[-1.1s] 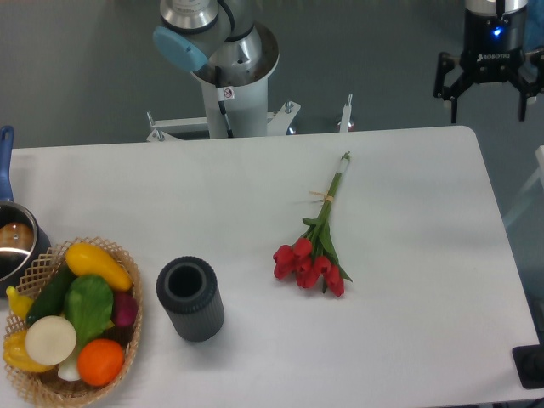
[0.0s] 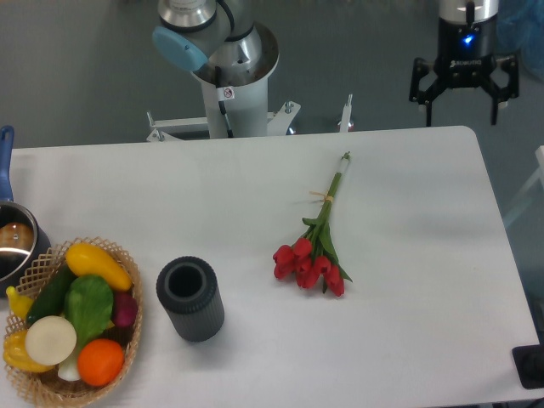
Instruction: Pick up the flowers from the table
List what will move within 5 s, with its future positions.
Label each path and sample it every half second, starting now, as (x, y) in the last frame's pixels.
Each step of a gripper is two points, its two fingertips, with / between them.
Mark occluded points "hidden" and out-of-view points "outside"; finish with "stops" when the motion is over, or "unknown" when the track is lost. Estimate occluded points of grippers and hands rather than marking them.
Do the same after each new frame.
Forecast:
gripper: (491, 121)/(432, 123) (449, 133)/(396, 131) (417, 159)/(369, 151) (385, 192)/(342, 178) (372, 203)/(332, 186) (355, 216)/(317, 197) (347, 221)/(310, 202) (339, 224)/(302, 205) (336, 224)/(304, 207) (333, 222)/(308, 210) (332, 222)/(315, 214)

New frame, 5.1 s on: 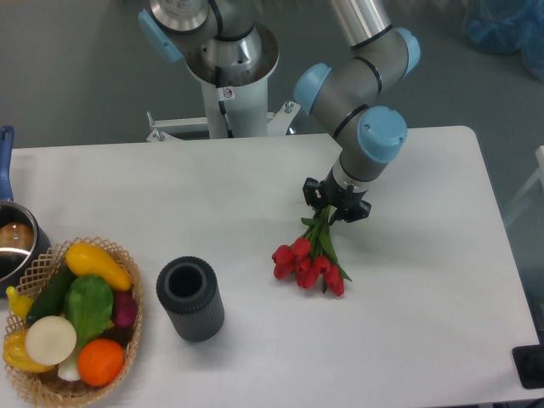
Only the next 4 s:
bouquet of red tulips: (317, 238) (319, 239) (327, 242) (337, 246) (355, 248) (383, 244) (418, 235) (435, 226) (437, 224)
gripper: (332, 222)/(315, 214) (330, 221)/(319, 217) (333, 223)/(323, 219) (347, 226)/(338, 223) (365, 230)/(355, 227) (390, 229)/(379, 226) (427, 220)/(415, 218) (436, 217)/(423, 215) (437, 216)/(424, 214)

